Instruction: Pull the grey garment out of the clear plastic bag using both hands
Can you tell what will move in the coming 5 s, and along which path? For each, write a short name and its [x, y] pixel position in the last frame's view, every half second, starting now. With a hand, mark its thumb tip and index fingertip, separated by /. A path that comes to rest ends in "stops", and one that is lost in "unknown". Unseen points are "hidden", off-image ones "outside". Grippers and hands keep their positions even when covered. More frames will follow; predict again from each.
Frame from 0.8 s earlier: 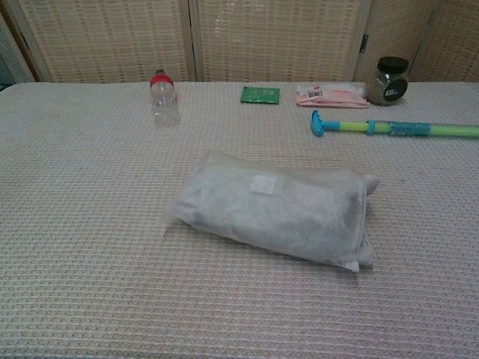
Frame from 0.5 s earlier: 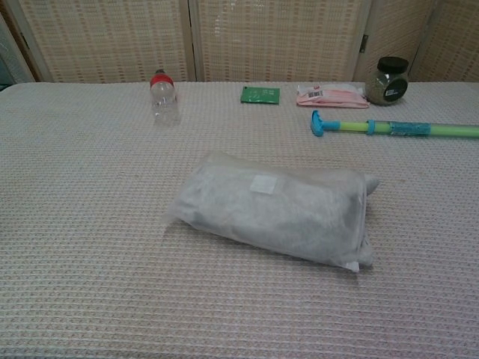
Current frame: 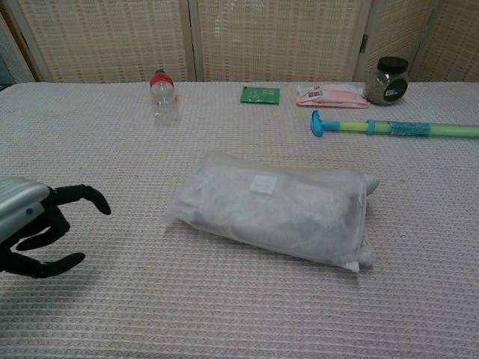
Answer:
left robot hand: [83, 256]/[109, 212] [136, 238]/[154, 203] [168, 229]/[183, 198] [189, 231]/[202, 199] [199, 224]/[207, 204] [203, 219]/[205, 211] [202, 223]/[204, 218] [195, 222]/[198, 216] [194, 220]/[197, 214] [193, 218]/[196, 213] [191, 214]/[193, 208]
right robot hand: outside outside outside outside outside outside [471, 211]/[458, 184] [419, 213]/[412, 191] [383, 216]/[377, 195] [362, 213]/[359, 191] [348, 212]/[348, 190]

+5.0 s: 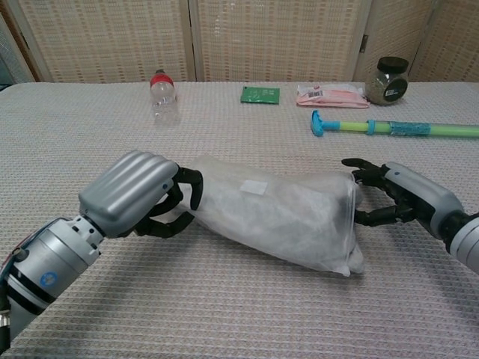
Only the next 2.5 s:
clear plastic bag: [266, 212] [257, 209] [222, 194] [170, 177] [155, 181] [150, 184]
grey garment: [273, 214] [284, 215] [333, 207] [392, 192] [410, 205] [410, 205]
left robot hand: [192, 215]/[194, 209] [179, 201]/[182, 194] [141, 180]/[145, 172] [85, 164]/[90, 157] [82, 195]/[103, 135] [13, 213]/[48, 132]
right robot hand: [347, 212]/[347, 190] [365, 204]/[366, 187] [429, 171]/[429, 156] outside outside outside

